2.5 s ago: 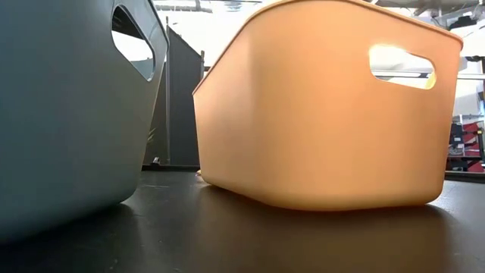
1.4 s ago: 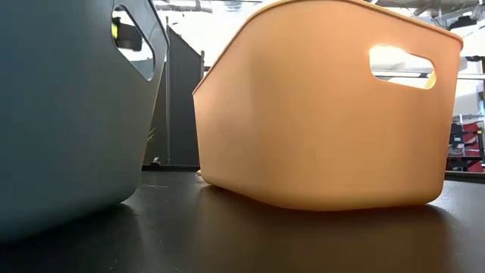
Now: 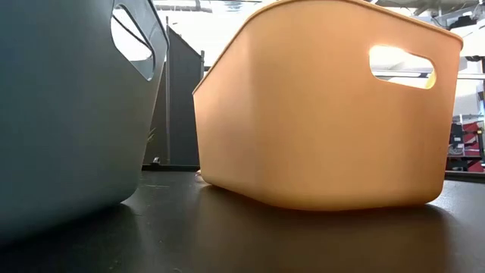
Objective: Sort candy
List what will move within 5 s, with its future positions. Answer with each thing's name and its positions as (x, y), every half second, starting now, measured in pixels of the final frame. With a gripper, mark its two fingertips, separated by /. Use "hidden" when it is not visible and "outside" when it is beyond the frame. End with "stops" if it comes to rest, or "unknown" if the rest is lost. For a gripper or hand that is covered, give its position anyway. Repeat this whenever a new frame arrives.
left gripper: outside (130, 99)/(139, 94) (170, 111)/(177, 107) (192, 137)/(201, 133) (202, 159)/(215, 156) (205, 171)/(221, 168) (205, 172)/(214, 171) (208, 166)/(215, 165) (208, 125)/(216, 123) (213, 85)/(219, 83) (216, 83)/(233, 78)

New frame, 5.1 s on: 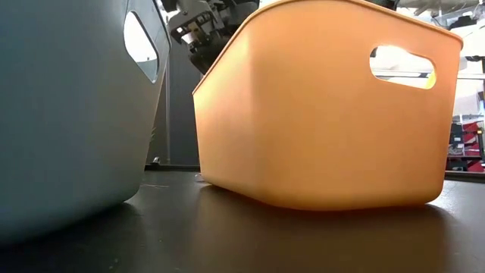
left gripper: (216, 85)/(236, 79) (215, 64)/(226, 59) (192, 85)/(201, 74) (166, 74)/(171, 64) (154, 67)/(158, 58) (153, 68)/(158, 58) (149, 69)/(154, 60) (145, 68)/(151, 60) outside outside outside
right gripper: outside outside outside outside outside outside (449, 79)/(459, 77) outside outside (477, 76)/(483, 70) (364, 76)/(374, 71)

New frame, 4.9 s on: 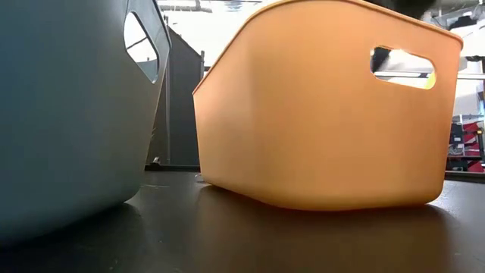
gray-blue plastic bin: (76, 109) (76, 109) (76, 109) (80, 103) (84, 98) (96, 104) (111, 118) stops

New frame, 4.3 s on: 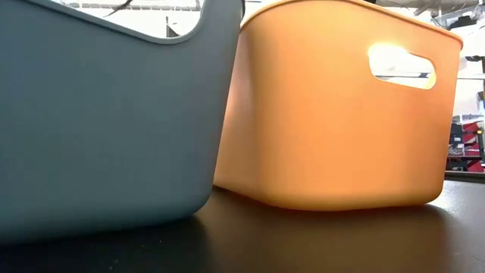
left gripper: outside outside outside outside outside outside (102, 21)/(115, 7) (149, 33)/(140, 11) (152, 35)/(147, 19) (145, 33)/(146, 26) (142, 33)/(145, 28)

